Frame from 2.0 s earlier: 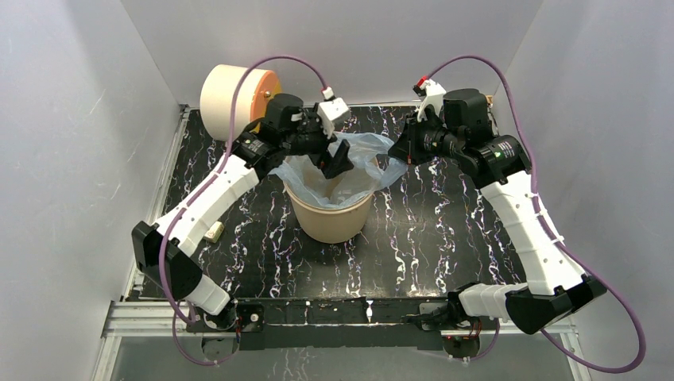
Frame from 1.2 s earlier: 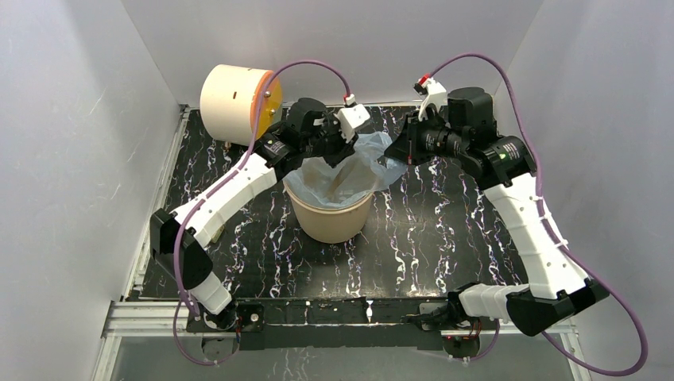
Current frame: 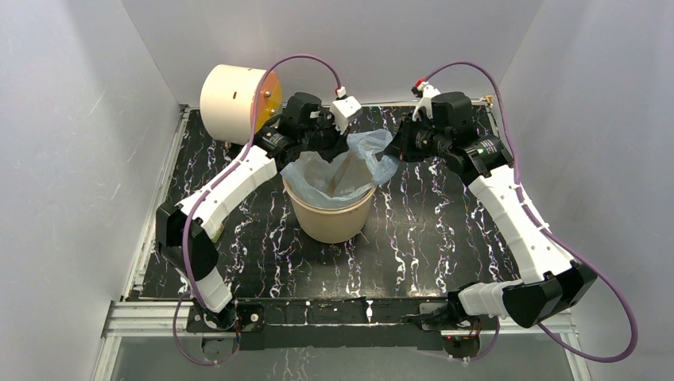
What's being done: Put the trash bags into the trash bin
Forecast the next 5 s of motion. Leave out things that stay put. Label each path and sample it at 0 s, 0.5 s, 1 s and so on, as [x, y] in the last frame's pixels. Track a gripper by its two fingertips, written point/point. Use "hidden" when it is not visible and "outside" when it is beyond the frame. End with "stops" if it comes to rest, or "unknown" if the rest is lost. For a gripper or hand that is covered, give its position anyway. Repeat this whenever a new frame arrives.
robot's left gripper: [348, 148]/[348, 149] [350, 146]/[351, 148] [356, 158]/[356, 159] [354, 155]/[355, 156] [354, 155]/[355, 156] [353, 154]/[354, 155] [346, 146]/[347, 147] [339, 136]/[352, 151] [318, 123]/[340, 144] [282, 126]/[303, 147] [290, 132]/[304, 154]
robot's right gripper: [386, 150]/[387, 150] [383, 152]/[385, 152] [372, 155]/[393, 152] [389, 185]/[411, 178] [374, 187]/[391, 175] [384, 167]/[384, 167] [383, 181]/[383, 181] [394, 183]/[410, 187] [403, 157]/[427, 153] [383, 152]/[403, 133] [384, 149]/[397, 132]

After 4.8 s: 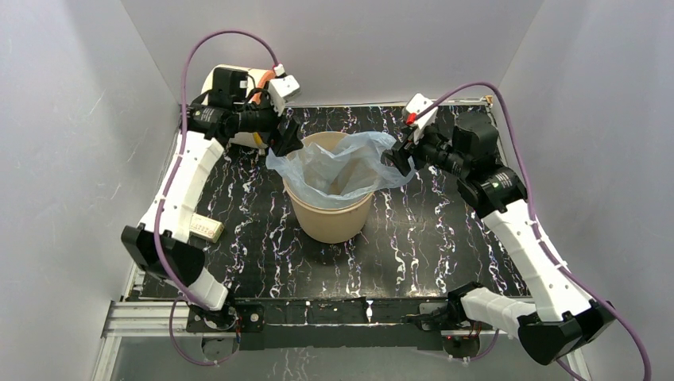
robot's left gripper: [287, 122]/[303, 145] [293, 142]/[300, 154] [288, 141]/[289, 142] [277, 138]/[278, 138] [272, 145]/[273, 145] [275, 163]/[277, 163] [271, 146]/[272, 147] [271, 159]/[272, 159] [266, 162]/[270, 164] [219, 149]/[251, 146] [226, 166]/[255, 159]
robot's right gripper: [384, 150]/[401, 129] [388, 142]/[392, 138] [391, 130]/[391, 130] [390, 139]/[390, 139] [387, 140]/[387, 140] [385, 160]/[385, 160] [388, 148]/[388, 148] [386, 165]/[386, 165] [391, 162]/[394, 162] [415, 136]/[442, 139] [382, 162]/[397, 155]

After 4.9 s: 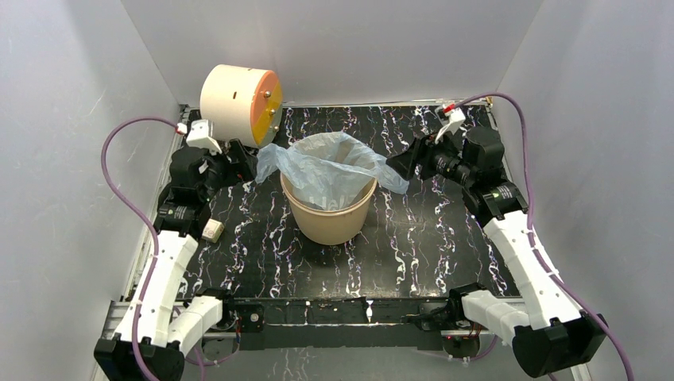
robot's left gripper: [225, 163]/[255, 157] [223, 181]/[251, 172] [230, 191]/[256, 182] [232, 193]/[258, 186] [234, 195]/[260, 188] [234, 191]/[255, 178] [235, 182]/[247, 162] [244, 173]/[242, 153] [256, 172]/[252, 155] [255, 160]/[255, 159] [268, 174]/[268, 172]
robot's right gripper: [388, 159]/[405, 153] [339, 180]/[350, 166] [322, 179]/[332, 165] [322, 166]/[333, 152] [323, 171]/[325, 168] [325, 177]/[325, 177] [326, 178]/[326, 178] [325, 180]/[325, 180] [325, 180]/[325, 180] [324, 183]/[324, 183] [321, 200]/[321, 200]

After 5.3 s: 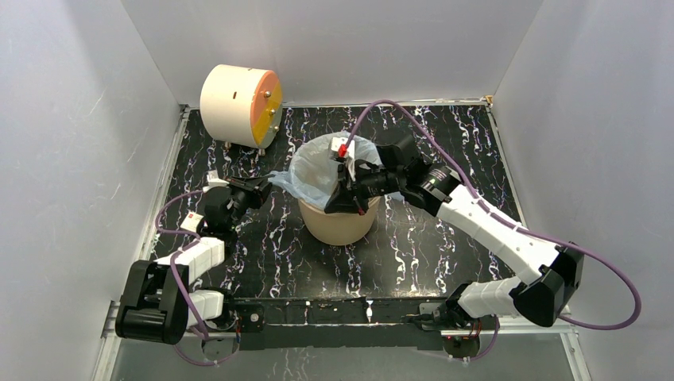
robot's left gripper: [273, 176]/[273, 174] [267, 195]/[267, 178] [248, 197]/[250, 178] [264, 186]/[264, 168] [272, 183]/[272, 181] [278, 205]/[278, 204] [280, 203]/[280, 197] stops
robot's right gripper: [324, 210]/[324, 210] [333, 227]/[333, 227] [336, 229]/[336, 228] [336, 229]/[337, 227] [337, 228]/[337, 226] [338, 219]/[342, 207] [400, 163]/[427, 166] [413, 182]/[422, 196] [403, 184]/[405, 200] [393, 187]/[393, 199] [396, 196]/[396, 196]

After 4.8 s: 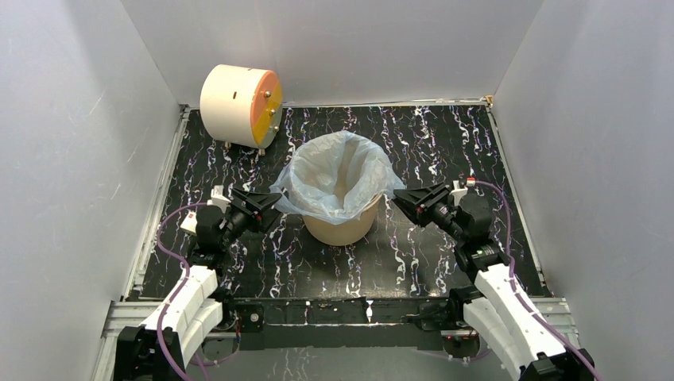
robot's left gripper: [280, 208]/[280, 194] [280, 201]/[280, 198] [281, 203]/[281, 201] [284, 219]/[282, 208] [286, 220]/[284, 206] [282, 221]/[281, 211] [283, 208]/[279, 191] [285, 200]/[284, 193] [288, 213]/[288, 211] [290, 220]/[290, 216] [287, 225]/[289, 211]
robot's right gripper: [394, 191]/[394, 196] [394, 209]/[394, 209] [403, 198]/[412, 210] [386, 211]/[396, 215] [381, 210]/[392, 215] [383, 204]/[394, 210] [386, 196]/[397, 204] [384, 194]/[395, 204] [382, 198]/[394, 207] [364, 225]/[374, 228] [326, 239]/[344, 231]

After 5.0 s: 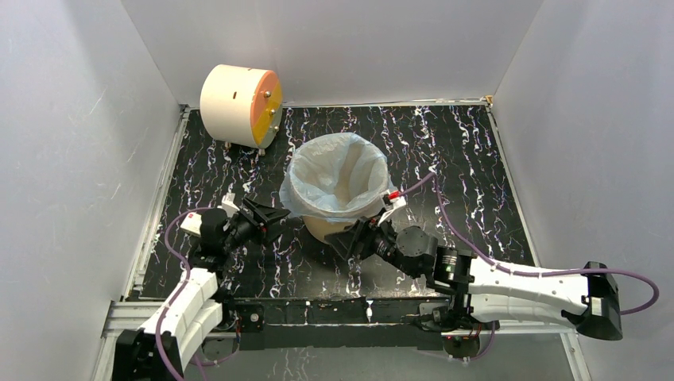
robot's left gripper: [287, 225]/[289, 210] [285, 224]/[287, 209] [286, 220]/[288, 205] [303, 220]/[305, 205] [314, 225]/[317, 212] [296, 236]/[305, 226] [267, 218]/[288, 203] [284, 209]/[298, 194] [279, 207]/[296, 196] [286, 202]/[303, 192] [286, 194]/[303, 183]
robot's right gripper: [326, 233]/[345, 226] [343, 217]/[360, 227] [359, 225]/[377, 238] [364, 221]/[383, 233] [373, 216]/[393, 228] [415, 177]/[438, 193] [399, 170]/[414, 186] [381, 174]/[394, 186] [380, 210]/[393, 219] [388, 188]/[404, 199] [382, 174]/[398, 185]

